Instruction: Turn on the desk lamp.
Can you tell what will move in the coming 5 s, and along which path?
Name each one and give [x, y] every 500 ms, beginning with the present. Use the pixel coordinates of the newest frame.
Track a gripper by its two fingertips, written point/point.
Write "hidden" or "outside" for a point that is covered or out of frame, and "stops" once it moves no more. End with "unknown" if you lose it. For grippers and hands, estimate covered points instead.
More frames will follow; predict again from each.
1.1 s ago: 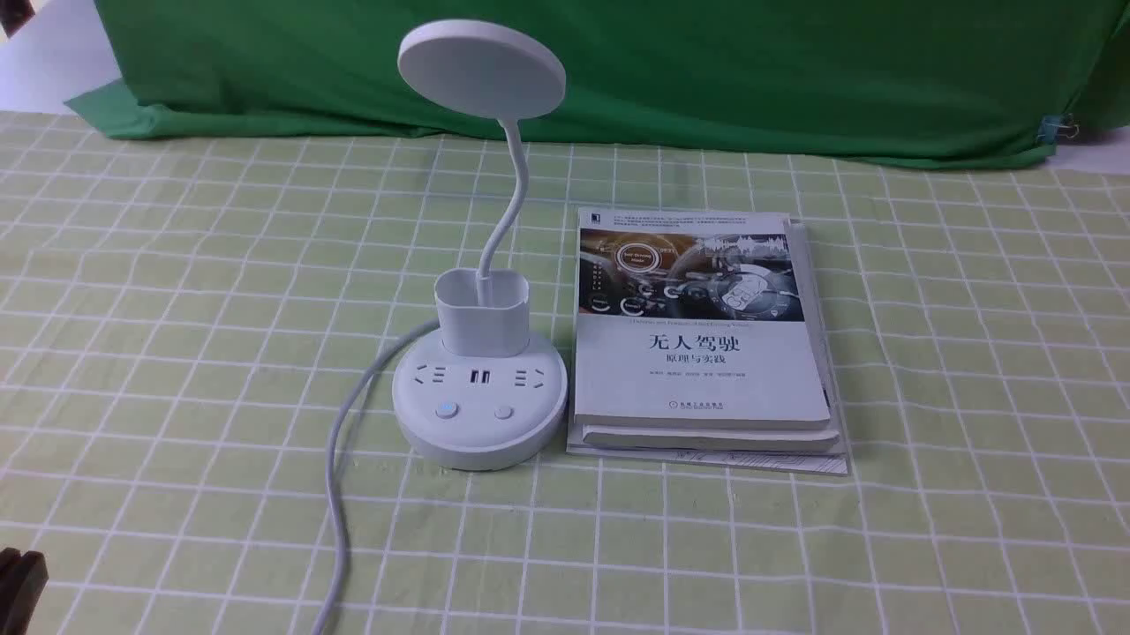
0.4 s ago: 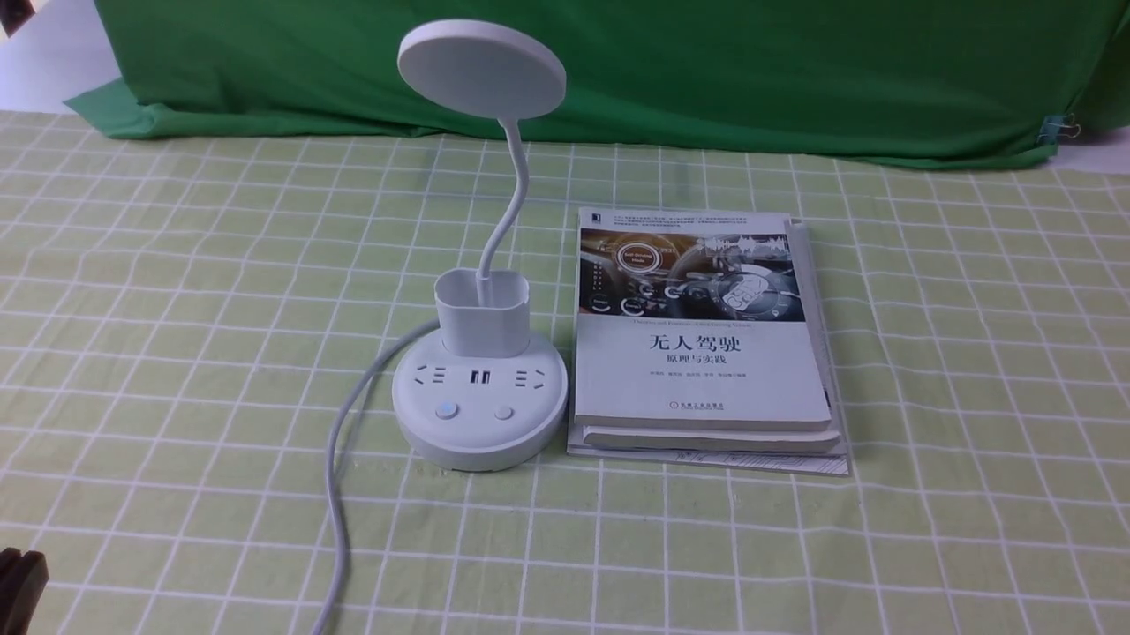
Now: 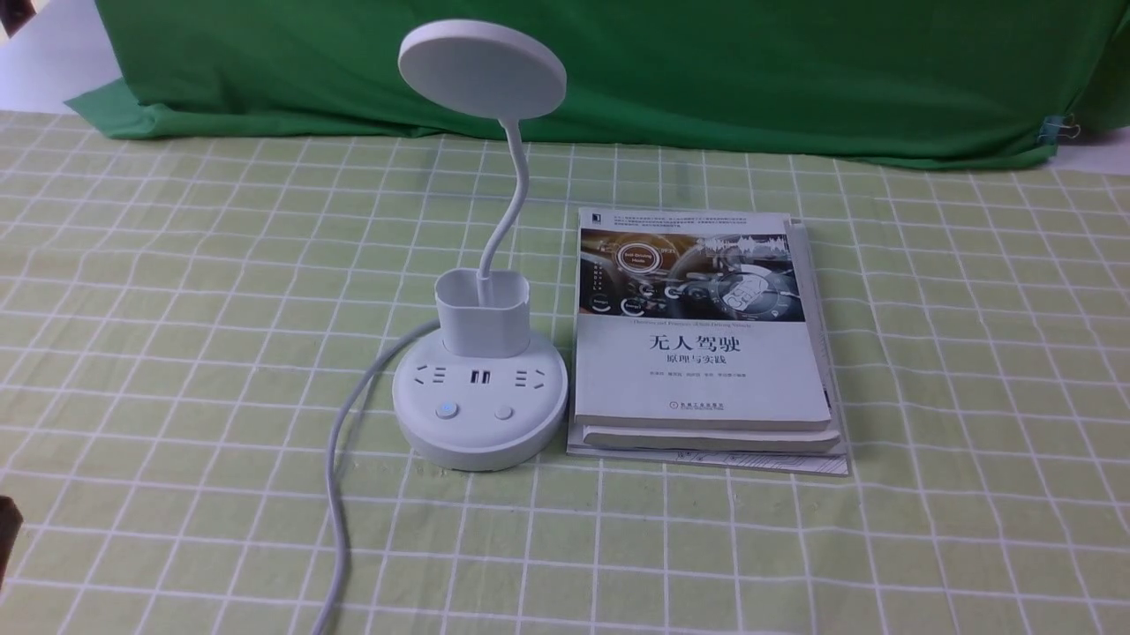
robot's left gripper: outside outside outside [84, 353]/[87, 353] [243, 425]/[246, 425] [410, 386]/[412, 387] [486, 377]/[488, 378] [507, 378]/[509, 380] [510, 357]/[512, 358] [501, 393]/[503, 394] [509, 394]/[511, 395]

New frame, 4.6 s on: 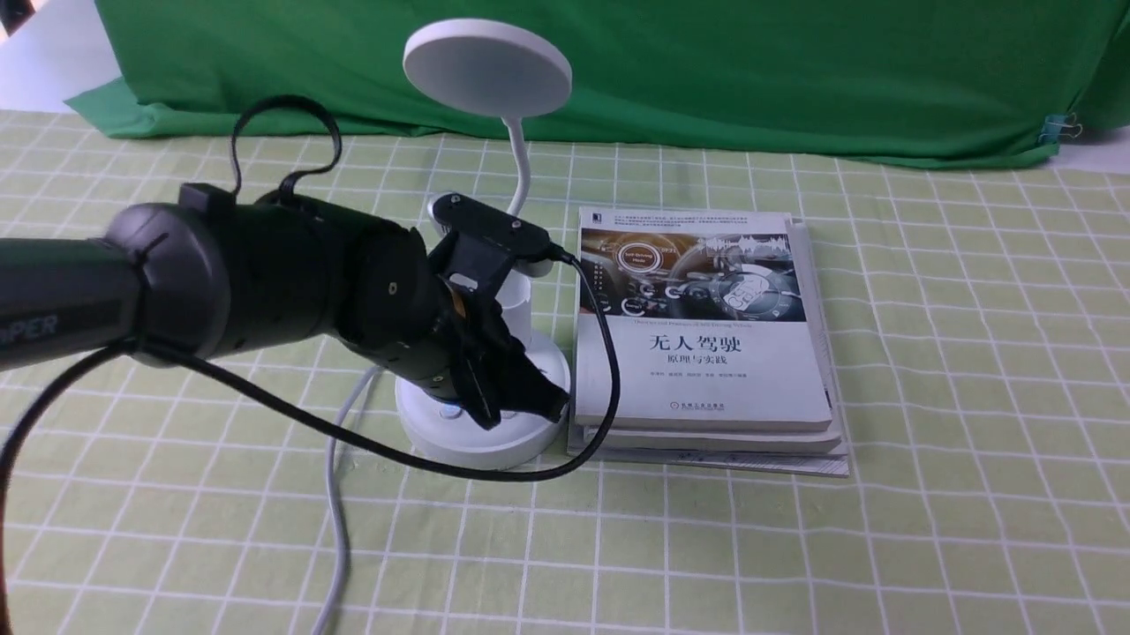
robot's left gripper: [507, 387]/[509, 388] [508, 393]/[510, 394] [504, 404]/[506, 405] [479, 352]/[481, 353] [345, 494]/[347, 495] [173, 544]/[176, 545] [101, 527]/[105, 528] [69, 447]/[73, 449] [27, 510]/[32, 511] [32, 581]/[36, 582] [32, 582]/[36, 582]

